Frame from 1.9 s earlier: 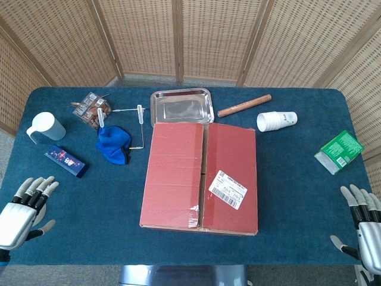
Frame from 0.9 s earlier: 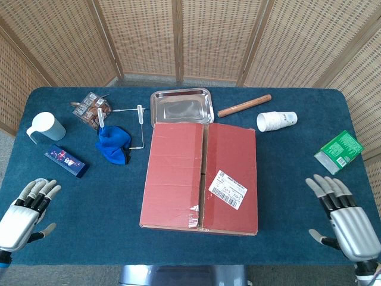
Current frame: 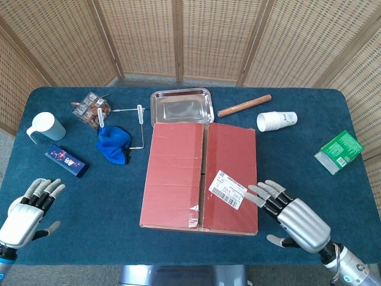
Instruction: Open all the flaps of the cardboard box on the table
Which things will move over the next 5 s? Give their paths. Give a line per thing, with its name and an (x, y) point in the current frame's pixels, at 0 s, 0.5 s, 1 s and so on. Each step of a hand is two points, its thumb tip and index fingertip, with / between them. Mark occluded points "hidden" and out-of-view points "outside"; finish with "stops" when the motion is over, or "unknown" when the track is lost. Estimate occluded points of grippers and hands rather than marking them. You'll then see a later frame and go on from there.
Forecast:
red cardboard box: (201, 179) (201, 179) (201, 179) (201, 179) (201, 179) (201, 179) (201, 178) (201, 178) (201, 178) (207, 178) (211, 177)
right robot hand: (267, 237)/(244, 194) (254, 237)/(228, 201) (235, 237)/(208, 205) (221, 235)/(192, 207) (215, 234)/(187, 205) (212, 231)/(184, 202) (216, 230)/(187, 202) (226, 231)/(193, 200) (248, 230)/(202, 192) (261, 231)/(214, 192) (273, 234)/(224, 192)

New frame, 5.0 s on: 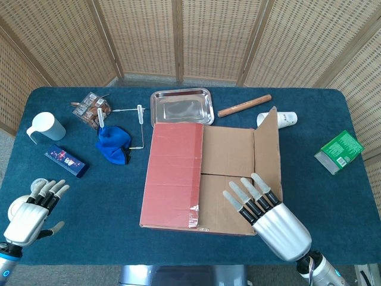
red cardboard box: (211, 177) (218, 177) (216, 179) stops
left robot hand: (64, 222)/(68, 186) (64, 222)/(69, 186) (64, 223)/(69, 186) (64, 221)/(68, 185) (67, 217)/(71, 181) (81, 204)/(89, 168) (134, 197)/(158, 165) (175, 201)/(203, 184) (202, 226)/(227, 203) (211, 226)/(235, 205) (214, 227)/(233, 208)
right robot hand: (273, 234)/(224, 192) (278, 229)/(234, 188) (278, 226)/(242, 187) (283, 215)/(259, 175) (304, 210)/(297, 166) (324, 217)/(329, 170) (329, 219)/(335, 172) (334, 218)/(344, 170) (338, 216)/(350, 169) stops

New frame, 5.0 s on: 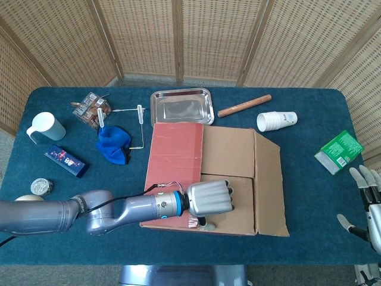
red cardboard box: (214, 181) (214, 181) (214, 181) (214, 181) (214, 181) (211, 180) (206, 179) stops
left robot hand: (214, 227)/(233, 208) (214, 226)/(227, 208) (210, 219)/(217, 208) (211, 217)/(212, 208) (208, 212)/(207, 203) (201, 205)/(199, 196) (186, 191)/(184, 181) (156, 170)/(153, 159) (139, 158)/(145, 142) (174, 190)/(190, 172) (202, 220)/(222, 204)
right robot hand: (338, 215)/(351, 169) (336, 214)/(349, 169) (338, 213)/(351, 169) (339, 213)/(354, 167) (339, 213)/(353, 168) (338, 214)/(353, 168) (337, 215)/(351, 169) (335, 215)/(348, 170) (332, 216)/(342, 171) stops

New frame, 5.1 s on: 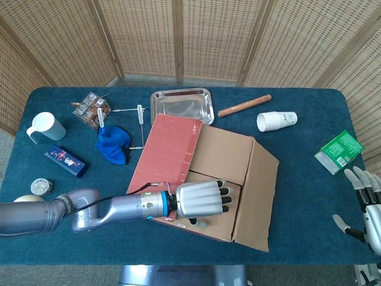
red cardboard box: (204, 181) (204, 181) (204, 181) (204, 181) (204, 181) (204, 181) (204, 181) (204, 181) (203, 180) (199, 180) (195, 179)
left robot hand: (207, 225)/(227, 210) (207, 225)/(218, 209) (204, 221)/(210, 206) (198, 215)/(203, 199) (195, 213)/(198, 195) (195, 212)/(197, 193) (196, 217)/(202, 197) (193, 215)/(195, 194) (189, 206)/(188, 187) (178, 199)/(177, 178) (164, 187)/(161, 166)

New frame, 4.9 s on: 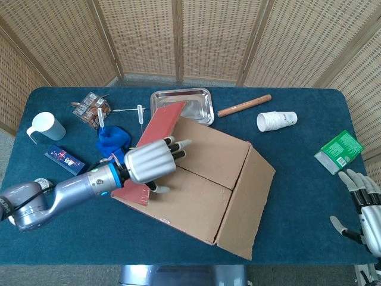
red cardboard box: (197, 180) (187, 174) (179, 172) (179, 172) (179, 172) (179, 172) (179, 172) (179, 172) (179, 172) (179, 171) (181, 167)
left robot hand: (169, 189)/(167, 169) (144, 176)/(137, 154) (123, 169)/(113, 147) (135, 175)/(138, 151) (143, 182)/(171, 151) (163, 178)/(193, 149) (178, 174)/(210, 146) (185, 169)/(217, 140) (189, 160)/(222, 130) (202, 137)/(232, 110) (215, 116)/(245, 86)
right robot hand: (331, 216)/(339, 172) (328, 218)/(335, 173) stops

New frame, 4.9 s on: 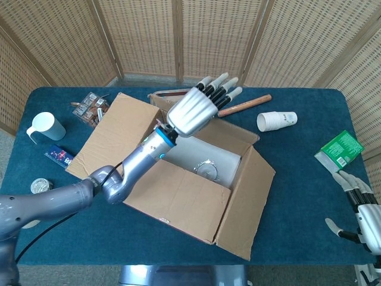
red cardboard box: (180, 169) (183, 163) (185, 160) (183, 164) stops
left robot hand: (212, 118)/(241, 89) (226, 106)/(260, 71) (227, 104)/(256, 70) (227, 111)/(257, 79) (215, 120)/(249, 89) (194, 150)/(221, 125) (186, 170)/(205, 149) (195, 172)/(205, 155) (199, 173)/(200, 159) (201, 178)/(195, 166) (206, 177)/(193, 168)
right robot hand: (326, 219)/(333, 173) (327, 219)/(335, 173) (327, 218)/(336, 173) (328, 219)/(336, 173) (326, 219)/(333, 174) (324, 219)/(330, 175) (323, 219)/(328, 175) (323, 220)/(328, 175) (322, 220)/(326, 176) stops

